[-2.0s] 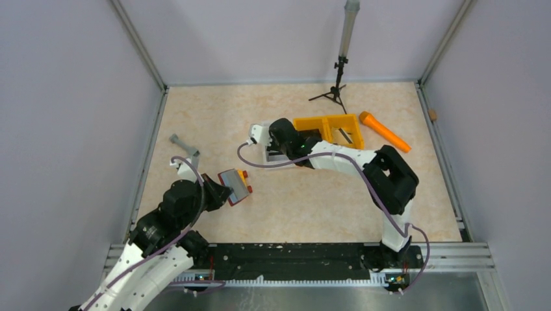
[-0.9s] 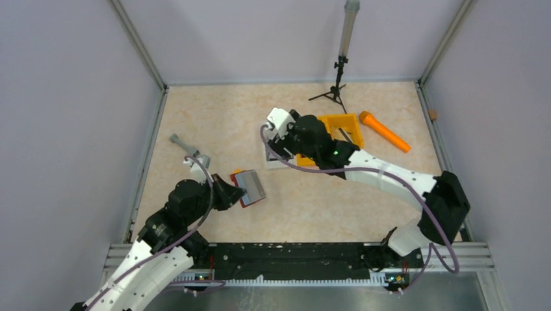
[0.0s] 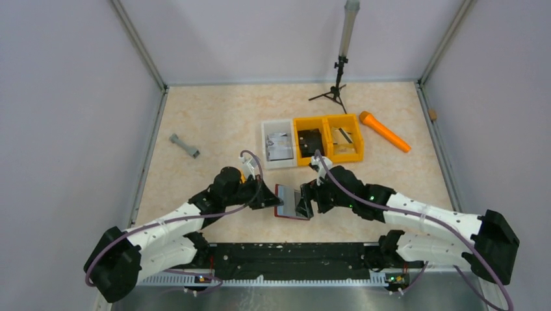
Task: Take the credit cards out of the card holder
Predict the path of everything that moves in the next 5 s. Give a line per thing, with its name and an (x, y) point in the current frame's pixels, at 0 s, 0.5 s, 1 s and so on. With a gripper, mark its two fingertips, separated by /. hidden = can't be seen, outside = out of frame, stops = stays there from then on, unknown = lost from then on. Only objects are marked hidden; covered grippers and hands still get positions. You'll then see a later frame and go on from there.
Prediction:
red card holder: (292, 203) (291, 202) (291, 203) (292, 202) (293, 195) (292, 191) (291, 189) (294, 186) (295, 185) (294, 185) (288, 186)
gold card with black stripe: hidden hidden (291, 204) (292, 202) (293, 194) (292, 190) (292, 188) (293, 185) (295, 184) (298, 182) (312, 169)
robot's left gripper: (282, 202)/(282, 202) (282, 201)/(282, 201) (281, 203)/(281, 203) (283, 202)/(283, 202) (283, 196)/(283, 196) (282, 193)/(282, 193) (283, 190)/(283, 190) (282, 189)/(282, 189) (281, 188)/(281, 188) (279, 188)/(279, 188) (274, 187)/(274, 187)
robot's right gripper: (296, 209)/(312, 199) (284, 212)/(300, 203) (298, 206)/(313, 199) (299, 201)/(310, 198) (291, 197)/(298, 197) (294, 195)/(299, 195) (292, 196)/(296, 196) (299, 190)/(298, 191) (300, 190)/(300, 190) (306, 188)/(306, 188) (318, 174)/(318, 174)

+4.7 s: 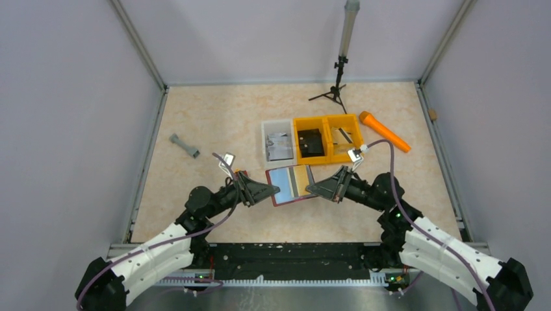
red card holder: (291, 185) (285, 187) (280, 189) (279, 192) (279, 193) (282, 190) (285, 187) (288, 184) (290, 180) (293, 177) (296, 174)
gold card with black stripe: (300, 181) (323, 158) (340, 138) (343, 129) hidden hidden hidden hidden hidden hidden hidden
robot's left gripper: (279, 188)/(279, 188) (272, 188)/(272, 188) (271, 191)/(271, 191) (270, 194)/(270, 194) (271, 195)/(271, 195) (271, 196)/(271, 196) (271, 195)/(271, 195) (275, 185)/(275, 185) (278, 172)/(278, 172) (281, 166)/(281, 166) (280, 167)/(280, 167)
robot's right gripper: (307, 186)/(307, 186) (330, 166)/(330, 166) (344, 145)/(344, 145) (340, 130)/(340, 130) (343, 126)/(343, 127) (342, 121)/(342, 131) (320, 135)/(334, 147) (309, 160)/(320, 166) (315, 158)/(317, 166) (314, 157)/(316, 166) (317, 157)/(316, 159)

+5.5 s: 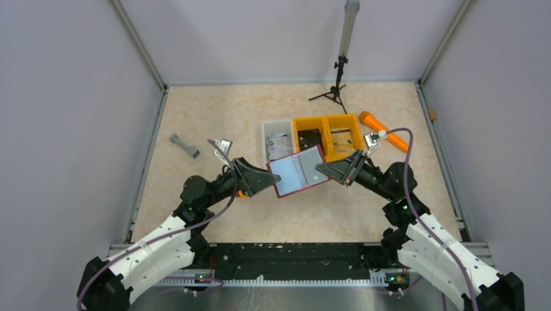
red card holder: (299, 171) (298, 173) (296, 176) (295, 178) (294, 181) (293, 183) stops
dark grey card: (312, 167) (310, 169) (308, 172) (307, 174) (305, 177) (304, 179) (302, 182) stops
robot's left gripper: (280, 173)/(280, 175) (288, 181)/(290, 181) (288, 182)/(288, 182) (288, 182)/(288, 182) (288, 182)/(288, 182) (288, 183)/(288, 183) (289, 184)/(289, 184) (287, 183)/(293, 182) (293, 186)/(303, 187) (292, 185)/(293, 185) (285, 190)/(286, 190)
robot's right gripper: (317, 165)/(317, 165) (310, 174)/(311, 174) (306, 179)/(308, 179) (305, 178)/(306, 178) (305, 178)/(305, 178) (304, 182)/(306, 182) (301, 185)/(301, 185) (303, 183)/(303, 183) (304, 183)/(304, 183) (307, 181)/(308, 182) (301, 186)/(305, 185)

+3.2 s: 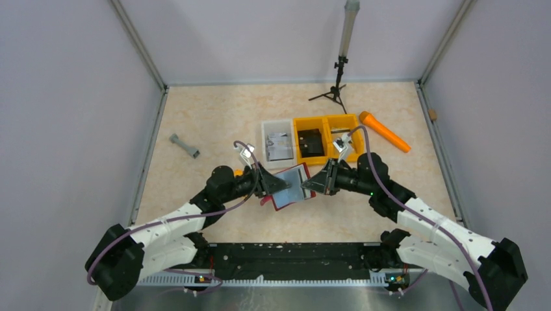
robot's left gripper: (288, 184)/(290, 184) (291, 186)/(301, 187) (295, 185)/(298, 185) (287, 190)/(287, 190) (290, 191)/(291, 191) (285, 187)/(288, 187) (277, 187)/(281, 187) (299, 186)/(302, 186) (297, 186)/(297, 186) (292, 184)/(292, 184) (291, 185)/(291, 185)
robot's right gripper: (302, 184)/(302, 184) (304, 184)/(304, 184) (306, 182)/(307, 182) (304, 185)/(306, 185) (299, 190)/(302, 189) (304, 188)/(304, 188) (315, 183)/(316, 183) (308, 184)/(309, 184) (305, 185)/(305, 185) (305, 182)/(305, 182) (309, 182)/(309, 182)

